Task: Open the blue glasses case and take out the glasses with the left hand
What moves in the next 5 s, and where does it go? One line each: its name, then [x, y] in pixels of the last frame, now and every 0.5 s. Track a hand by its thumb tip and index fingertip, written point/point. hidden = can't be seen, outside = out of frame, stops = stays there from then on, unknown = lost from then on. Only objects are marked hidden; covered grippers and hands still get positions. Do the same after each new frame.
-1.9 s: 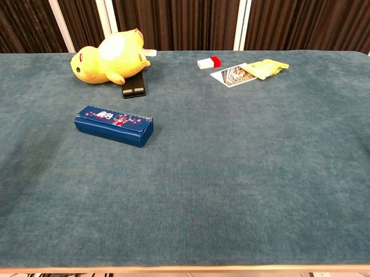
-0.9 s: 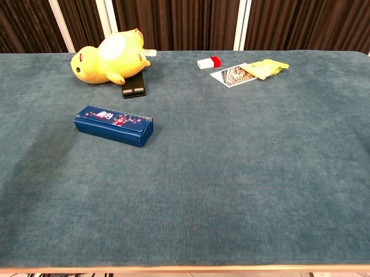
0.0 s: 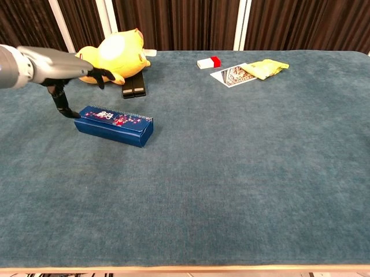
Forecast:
blue glasses case: [114, 125] [114, 125] [117, 125] [124, 123] [131, 121] [133, 120] [135, 118] [139, 117] [139, 117] [128, 120] [103, 134]
wire-framed glasses: hidden hidden hidden hidden hidden [131, 123] [131, 123] [131, 123] [131, 123] [124, 127] [106, 134]
left robot hand: [80, 117]/[114, 79] [86, 119]/[119, 86] [92, 118]/[122, 91] [101, 114]/[128, 91] [114, 109]/[136, 82] [131, 105]/[150, 74] [128, 98]/[150, 61] [86, 108]/[113, 69] [97, 134]/[124, 104] [72, 139]/[95, 117] [58, 169]/[84, 145]

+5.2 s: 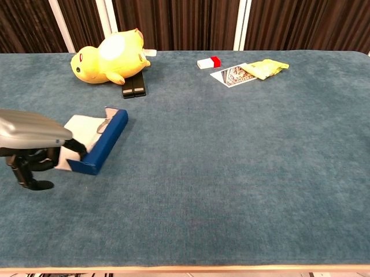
blue glasses case: [91, 141] [102, 160] [102, 160] [102, 160] [100, 162] [88, 176] [86, 179] [86, 179] [86, 177] [87, 160] [86, 142]
wire-framed glasses: [97, 138] [116, 145] [116, 145] [116, 145] [114, 146] [97, 156] [92, 158] [92, 158] [92, 157] [91, 140] [80, 143]
left robot hand: [53, 185]/[83, 158] [104, 177]/[135, 157] [118, 141]/[152, 102] [105, 130]/[134, 98] [93, 140]/[117, 119] [61, 148]/[80, 135] [65, 148]/[82, 137] [90, 149]/[100, 140] [95, 148]/[102, 140] [95, 131]/[100, 122] [90, 116]/[94, 106]

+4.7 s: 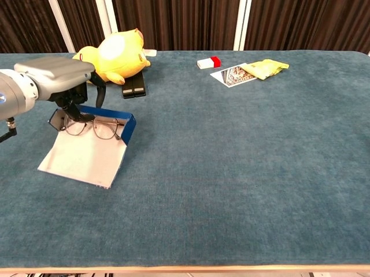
wire-framed glasses: [90, 126] [74, 154] [72, 155] [71, 156] [71, 156] [71, 156] [72, 156] [83, 151] [134, 141] [173, 154] [179, 162]
left robot hand: [94, 118]/[98, 108] [88, 114]/[91, 104] [85, 118]/[93, 102] [78, 128]/[89, 108] [62, 151]/[67, 143] [66, 151]/[69, 145] [74, 153]/[75, 148] [84, 147]/[85, 144] [131, 138]/[133, 136] [171, 152]/[177, 142] [168, 153]/[180, 127]

